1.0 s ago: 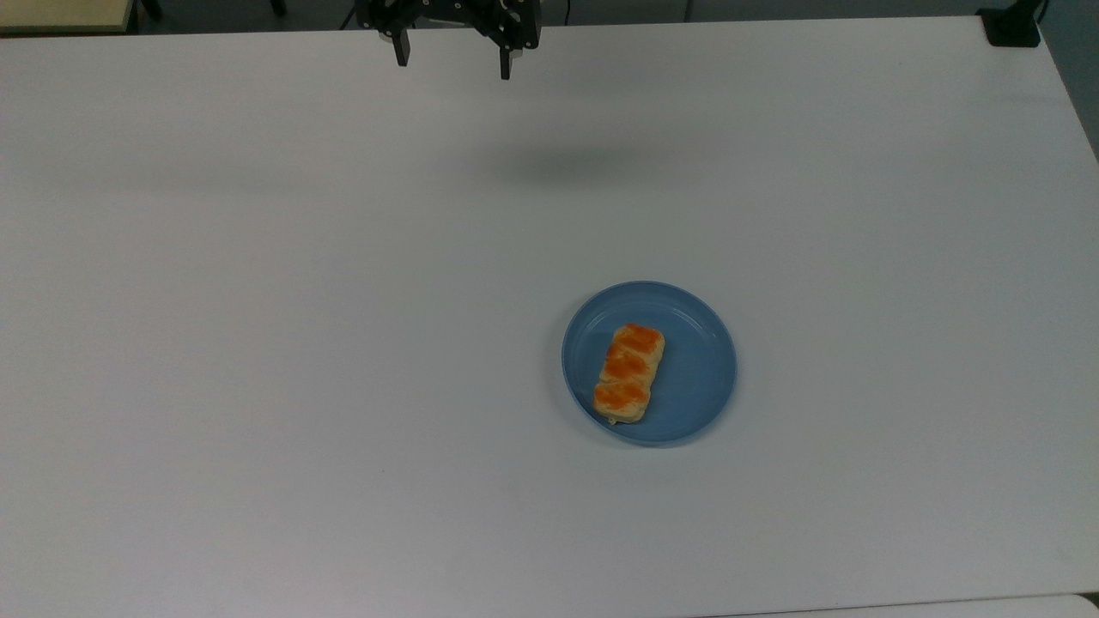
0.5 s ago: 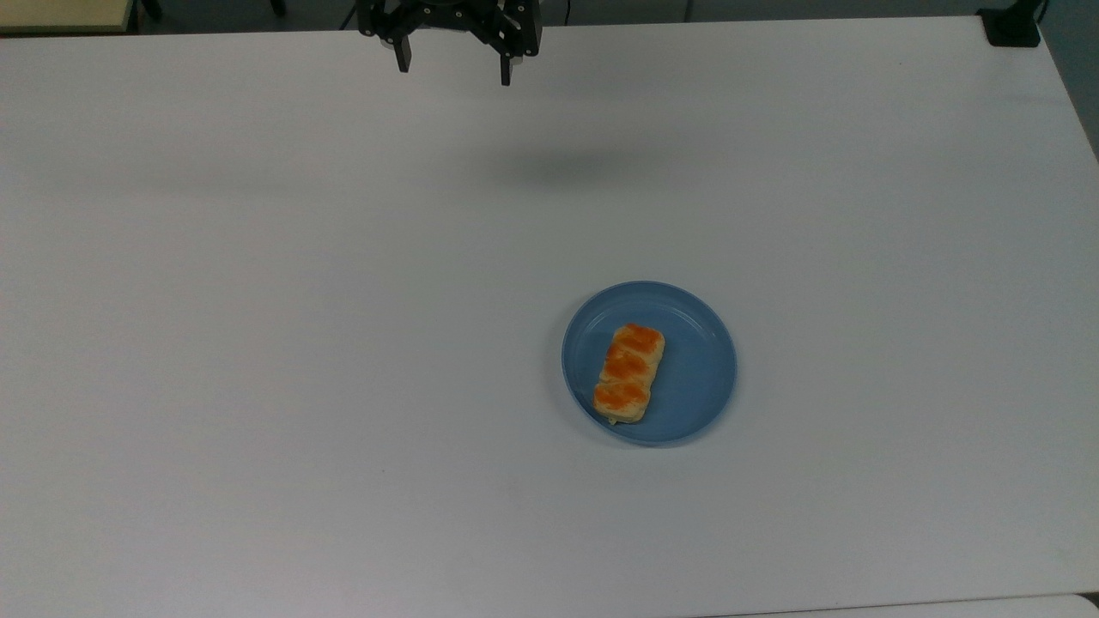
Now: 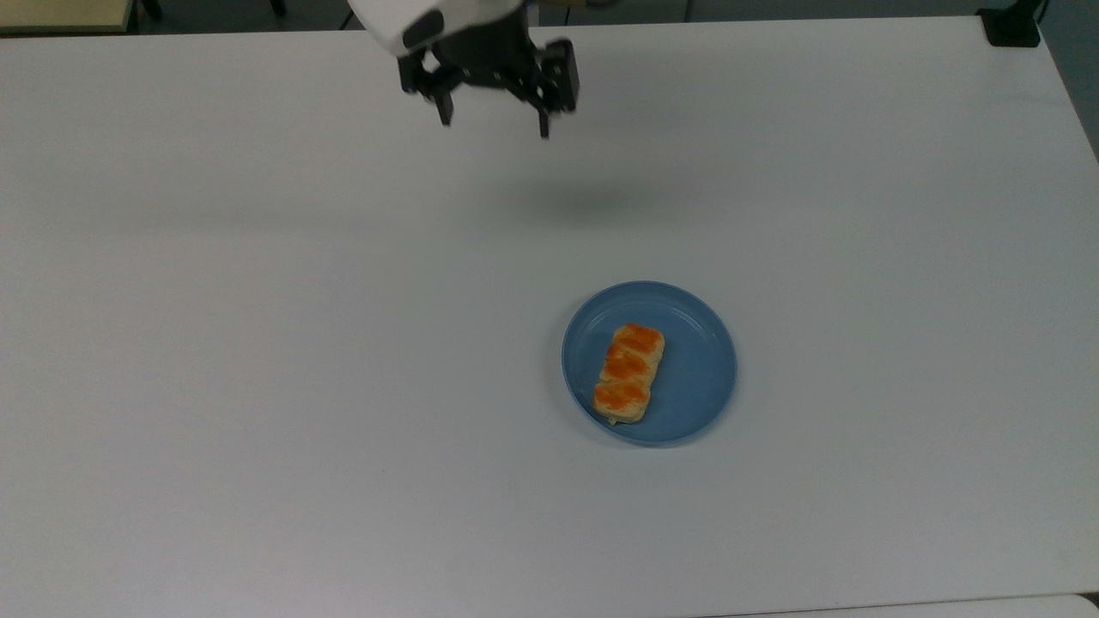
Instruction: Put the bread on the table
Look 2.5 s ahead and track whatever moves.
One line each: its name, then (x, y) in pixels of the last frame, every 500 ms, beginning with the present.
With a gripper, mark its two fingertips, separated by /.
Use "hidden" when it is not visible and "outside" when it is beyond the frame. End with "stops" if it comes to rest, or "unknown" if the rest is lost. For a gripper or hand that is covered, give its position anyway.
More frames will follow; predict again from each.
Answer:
golden bread roll: (629, 374) (629, 374) (629, 374) (625, 376) (560, 336) (454, 335)
black robot gripper: (446, 125)/(544, 137) (545, 268)/(634, 297) (580, 327)/(662, 353) (602, 363)/(651, 379) (536, 324)/(583, 336) (430, 323)/(479, 333)

